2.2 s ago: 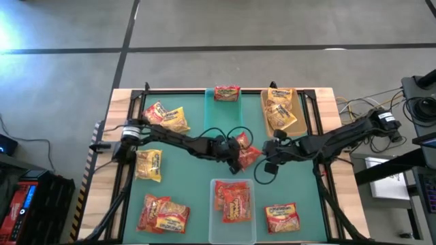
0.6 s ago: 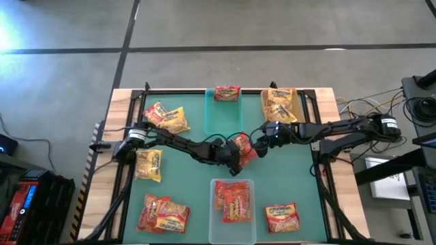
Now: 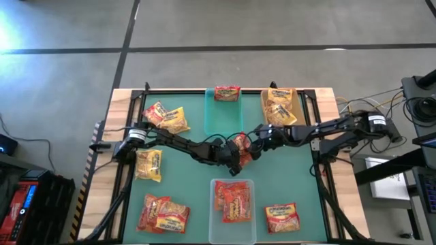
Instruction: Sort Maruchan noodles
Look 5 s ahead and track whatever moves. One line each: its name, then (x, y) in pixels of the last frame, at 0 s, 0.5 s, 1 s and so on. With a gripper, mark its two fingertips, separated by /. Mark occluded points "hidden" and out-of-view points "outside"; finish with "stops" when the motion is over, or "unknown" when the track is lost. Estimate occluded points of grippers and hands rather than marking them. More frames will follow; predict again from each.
red-orange ramen packet: (243, 150) (243, 150) (241, 149) (241, 149) (242, 152) (247, 170) (243, 204) (238, 214) (233, 224) (232, 228) (232, 228)
robot's left gripper: (231, 155)/(233, 158) (232, 155)/(234, 157) (231, 151)/(233, 153) (221, 146)/(223, 148) (204, 143)/(206, 145) (201, 145)/(204, 146) stops
robot's right gripper: (245, 150)/(251, 144) (242, 156)/(247, 151) (243, 155)/(245, 152) (243, 154)/(244, 152) (248, 157)/(249, 156) (253, 176)/(253, 174) (250, 210)/(249, 208) (241, 218)/(240, 215) (253, 217)/(251, 209) (288, 234)/(287, 227) (286, 232)/(285, 225)

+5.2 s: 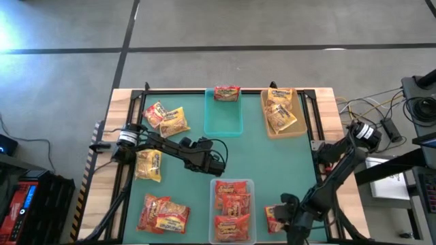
red and yellow ramen packet: (281, 218) (279, 216) (276, 212) (272, 205) (266, 190) (261, 174) (257, 164) (256, 163) (251, 163) (248, 163) (244, 160)
robot's left gripper: (200, 145)/(203, 146) (200, 145)/(203, 146) (200, 145)/(203, 146) (200, 145)/(203, 146) (201, 145)/(203, 146) (201, 145)/(203, 146) (202, 143)/(204, 145) (208, 139)/(210, 141) (212, 137)/(214, 139) (213, 140)/(215, 142) (215, 140)/(217, 142)
robot's right gripper: (282, 229)/(281, 222) (283, 231)/(282, 224) (285, 236)/(284, 229) (275, 221)/(273, 215) (268, 206)/(266, 200) (265, 187)/(263, 181) (258, 170)/(257, 164) (271, 166)/(272, 161) (257, 168)/(257, 163) (257, 179)/(256, 173) (249, 177)/(248, 171)

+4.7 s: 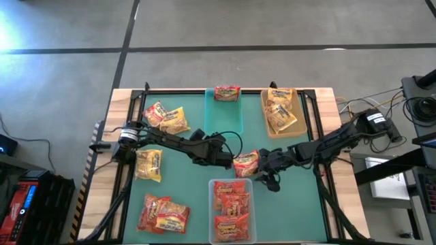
red and yellow ramen packet: (247, 163) (242, 157) (240, 150) (240, 148) (239, 150) (238, 150) (236, 151) stops
yellow ramen packet: (279, 99) (279, 99) (279, 99) (279, 99) (279, 99) (279, 99) (279, 99) (279, 99) (280, 99) (285, 103) (286, 114)
robot's left gripper: (213, 140)/(216, 142) (220, 140)/(222, 142) (234, 151)/(235, 154) (231, 152)/(233, 155) (233, 154)/(235, 157) (232, 154)/(234, 157) (226, 155)/(228, 157) stops
robot's right gripper: (255, 180)/(254, 175) (245, 173)/(245, 167) (243, 163)/(244, 157) (253, 155)/(255, 150) (255, 149)/(257, 144) (255, 147)/(257, 141) (255, 149)/(257, 144) (252, 150)/(254, 145) (252, 147)/(254, 144) (251, 150)/(254, 147) (247, 147)/(250, 143)

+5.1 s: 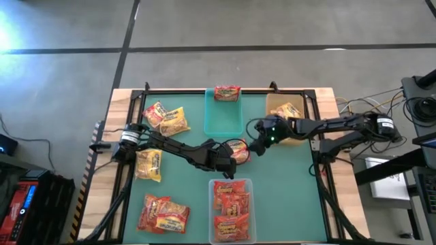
red and yellow ramen packet: (235, 151) (235, 151) (235, 151) (235, 151) (235, 152) (234, 151) (234, 148) (233, 145) (227, 123) (222, 105) (225, 109)
robot's left gripper: (223, 155)/(225, 158) (223, 155)/(225, 158) (223, 155)/(225, 158) (223, 155)/(225, 158) (224, 154)/(226, 156) (224, 151)/(226, 154) (222, 148)/(224, 150) (204, 141)/(207, 143) stops
robot's right gripper: (246, 150)/(250, 146) (249, 158)/(253, 156) (249, 153)/(253, 152) (241, 155)/(245, 153) (238, 155)/(242, 153) (239, 154)/(241, 153) (240, 155)/(241, 154) (240, 152)/(240, 151) (233, 124)/(234, 123) (229, 108)/(230, 107) (229, 106)/(231, 103)

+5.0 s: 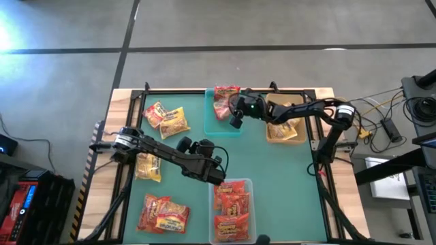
yellow ramen packet: (174, 122) (174, 122) (174, 122) (174, 122) (174, 122) (174, 123) (181, 130) (195, 151) (200, 156) (201, 156) (229, 160)
robot's left gripper: (202, 141)/(205, 143) (202, 141)/(205, 143) (203, 135)/(206, 137) (196, 134)/(199, 136) (172, 118)/(174, 119) (170, 120)/(173, 120) (176, 127)/(178, 128) (195, 146)/(198, 148) (202, 147)/(204, 149) (183, 150)/(185, 152) (215, 157)/(217, 159)
robot's right gripper: (229, 106)/(231, 103) (232, 107)/(234, 102) (238, 130)/(239, 126) (249, 143)/(249, 139) (252, 152)/(253, 149) (252, 158)/(252, 154) stops

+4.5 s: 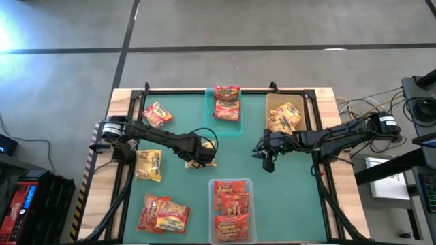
yellow ramen packet: (201, 156) (229, 160) (240, 162) stops
yellow ramen packet: (287, 116) (287, 116) (287, 116) (286, 112) (286, 121) (287, 129) stops
yellow ramen packet: (282, 127) (282, 127) (282, 127) (282, 126) (280, 131) (279, 136) (279, 137) (279, 137) (277, 134) stops
robot's left gripper: (183, 150)/(185, 152) (215, 157)/(217, 159) (230, 162)/(232, 165) (233, 168)/(234, 170) stops
robot's right gripper: (252, 156)/(252, 152) (252, 156)/(252, 152) (257, 158)/(258, 154) (258, 161)/(260, 155) (256, 164)/(259, 157) (256, 169)/(258, 163) (257, 169)/(261, 168) (253, 167)/(258, 164) (249, 162)/(254, 159) (248, 160)/(253, 157) (244, 160)/(248, 157)

